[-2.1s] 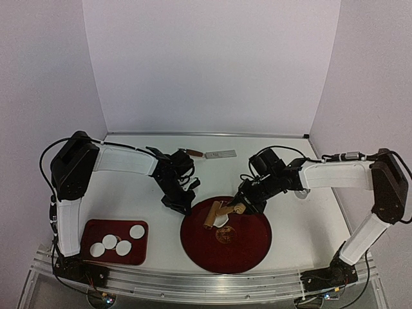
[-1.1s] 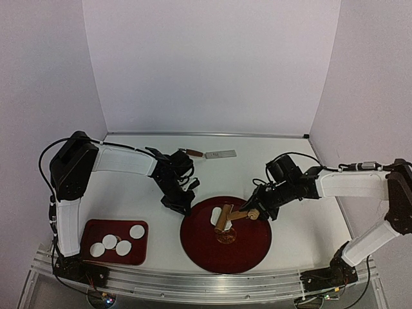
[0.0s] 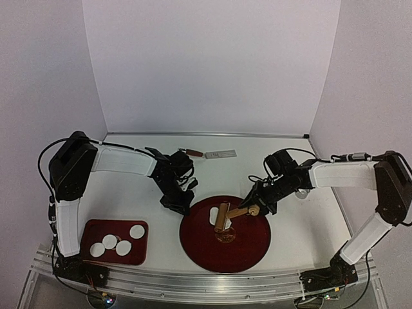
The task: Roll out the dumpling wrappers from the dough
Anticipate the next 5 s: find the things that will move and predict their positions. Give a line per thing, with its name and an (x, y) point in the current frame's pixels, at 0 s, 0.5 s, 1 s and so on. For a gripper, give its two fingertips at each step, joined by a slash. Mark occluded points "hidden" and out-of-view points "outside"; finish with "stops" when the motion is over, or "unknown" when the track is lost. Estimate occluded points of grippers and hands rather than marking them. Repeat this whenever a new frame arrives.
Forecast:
wooden dough roller: (234, 214) (248, 216) (252, 214) (255, 182) (265, 165) (265, 175) (259, 176) (258, 179) (254, 181) stops
left gripper: (186, 215)/(189, 213) (184, 215)/(187, 213) (182, 214)/(185, 212) (177, 207)/(187, 207) (162, 178)/(183, 172) (151, 183)/(170, 170) (149, 183)/(168, 169) (148, 183)/(168, 169) (147, 184)/(166, 170) (145, 185)/(164, 171) (143, 187)/(162, 174)
right gripper: (239, 207)/(244, 214) (252, 209)/(257, 216) (254, 206)/(259, 212) (256, 173)/(262, 180) (268, 158)/(273, 164) (269, 168)/(274, 174) (264, 170)/(272, 177) (268, 175)/(283, 184) (293, 177)/(308, 184) (303, 183)/(312, 189) (305, 189)/(309, 191)

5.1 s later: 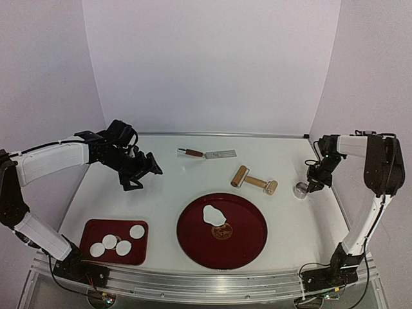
metal ring cutter: (301, 190) (300, 190) (270, 183) (226, 195) (214, 205) (213, 209) (212, 211) (212, 212) (211, 213) stops
left gripper: (143, 187)/(162, 174) (139, 187)/(159, 174) (149, 182)/(168, 172) (170, 188)/(185, 183) (184, 194)/(195, 190) (192, 199)/(202, 195) (198, 204)/(206, 200) (200, 207)/(206, 204) (201, 211)/(205, 209) (201, 213)/(205, 211) (200, 214)/(203, 212)
right gripper: (306, 189)/(308, 192) (306, 188)/(308, 190) (277, 180)/(279, 182) (233, 191)/(235, 193) (221, 201)/(223, 203) (220, 204)/(222, 206) (219, 207)/(221, 209) (218, 208)/(221, 210) (217, 209)/(220, 211) (216, 210)/(219, 212) (215, 212)/(217, 214)

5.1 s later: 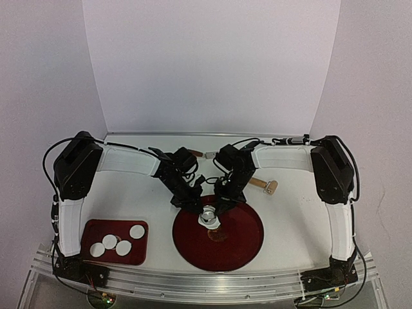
white dough sheet: (209, 220) (208, 220) (207, 220) (207, 220) (207, 220) (210, 221) (214, 221) (217, 222) (216, 222) (216, 221) (219, 220)
metal ring cutter: (208, 215) (207, 216) (207, 218) (207, 218) (207, 218) (210, 218) (214, 218) (217, 218) stops
round white dumpling wrapper: (208, 217) (207, 218) (207, 219) (207, 219) (207, 219) (210, 219) (214, 220) (217, 220) stops
left gripper: (200, 214)/(203, 212) (200, 214)/(203, 212) (200, 214)/(203, 212) (200, 215)/(203, 213) (200, 215)/(203, 213) (203, 215)/(206, 213) (206, 215)/(209, 214) (210, 215)/(213, 214) (193, 210)/(198, 208) (175, 206)/(189, 203) (182, 206)/(196, 203)
right gripper: (214, 212)/(217, 214) (214, 214)/(216, 216) (214, 216)/(216, 218) (214, 216)/(216, 218) (214, 216)/(216, 218) (218, 216)/(220, 217) (222, 215)/(224, 217) (226, 215)/(228, 216) (222, 211)/(228, 211) (220, 214)/(225, 214) (223, 216)/(226, 217)

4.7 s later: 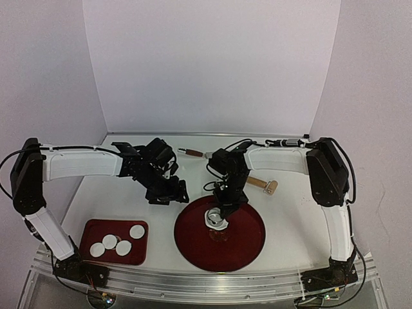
white dough sheet: (216, 220) (220, 220) (221, 222) (220, 225) (221, 227) (225, 227) (227, 227) (228, 227) (223, 229) stops
metal ring cutter: (216, 217) (218, 217) (219, 219) (219, 222) (220, 225) (223, 224) (225, 224) (226, 225) (222, 226) stops
round white dumpling wrapper: (216, 219) (218, 219) (219, 221) (219, 224) (220, 227) (223, 226) (225, 226) (226, 227) (222, 228) stops
left gripper: (169, 204)/(188, 201) (190, 207)/(202, 203) (198, 212)/(208, 208) (204, 217)/(212, 212) (209, 220)/(216, 216) (210, 220)/(217, 216) (212, 220)/(218, 217) (213, 221)/(218, 218) (210, 223)/(216, 218) stops
right gripper: (221, 216)/(223, 217) (225, 216)/(227, 216) (225, 218)/(228, 219) (225, 221)/(228, 222) (226, 223)/(229, 224) (229, 223)/(232, 223) (231, 223)/(234, 223) (232, 224)/(235, 225) (228, 225)/(231, 226) stops

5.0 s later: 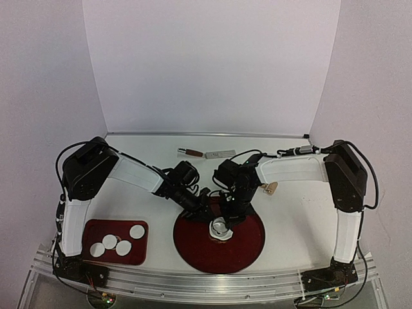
white dough sheet: (221, 230) (221, 230) (223, 228) (219, 224) (227, 226) (230, 235) (219, 235) stops
metal ring cutter: (220, 227) (220, 227) (224, 224) (220, 213) (220, 210) (220, 210) (220, 210) (220, 205) (209, 204) (206, 203) (207, 201)
round white dumpling wrapper: (220, 229) (220, 229) (224, 226) (220, 215) (220, 212) (220, 212) (220, 212) (220, 207) (209, 206) (207, 214) (208, 220)
left gripper: (210, 221)/(214, 220) (208, 222)/(211, 220) (206, 219)/(208, 217) (201, 225)/(204, 223) (215, 235)/(218, 233) (219, 245)/(222, 243) (203, 234)/(212, 238) (189, 211)/(210, 206) (190, 206)/(209, 201) (191, 208)/(207, 203) (189, 205)/(207, 199)
right gripper: (226, 227)/(229, 227) (226, 226)/(229, 226) (230, 223)/(233, 224) (227, 213)/(229, 214) (225, 211)/(228, 211) (225, 211)/(228, 211) (226, 210)/(229, 211) (227, 205)/(229, 206) (215, 204)/(218, 205) (212, 202)/(215, 202) (214, 200)/(216, 200)

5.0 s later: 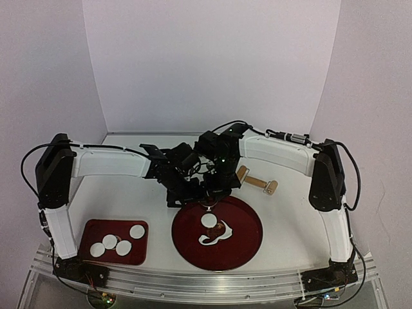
round dark red plate: (217, 232) (217, 232) (217, 232) (217, 232) (217, 232) (217, 232) (217, 232) (217, 232) (217, 232) (212, 225) (208, 218)
white dough sheet: (219, 235) (219, 235) (219, 235) (219, 235) (219, 235) (219, 235) (219, 235) (219, 235) (219, 235) (212, 228) (207, 221)
metal ring cutter: (207, 201) (232, 188) (281, 189) (292, 197) stops
round white dumpling wrapper: (209, 220) (209, 220) (209, 220) (209, 220) (209, 220) (209, 220) (209, 220) (209, 220) (209, 220) (207, 215) (207, 211)
metal spatula with wooden handle: hidden (208, 154) (208, 154) (208, 154) (208, 154) (208, 154) (207, 153) (199, 157) (180, 186) (170, 207) (173, 208)
left gripper: (189, 205)/(207, 199) (169, 185)/(191, 175) (159, 161)/(176, 147) (169, 163)/(181, 149) (178, 161)/(187, 150) (184, 156)/(188, 150) (183, 152)/(186, 147) (171, 152)/(175, 147) (151, 176)/(155, 171) (144, 195)/(148, 190) (147, 196)/(152, 191)
right gripper: (214, 200)/(216, 200) (238, 187)/(241, 188) (287, 189)/(289, 191) (298, 195)/(302, 197) (295, 197)/(303, 200) (292, 194)/(305, 198) (293, 178)/(307, 184) (271, 184)/(285, 188) (254, 201)/(265, 204) (249, 211)/(254, 213) (247, 212)/(250, 214)

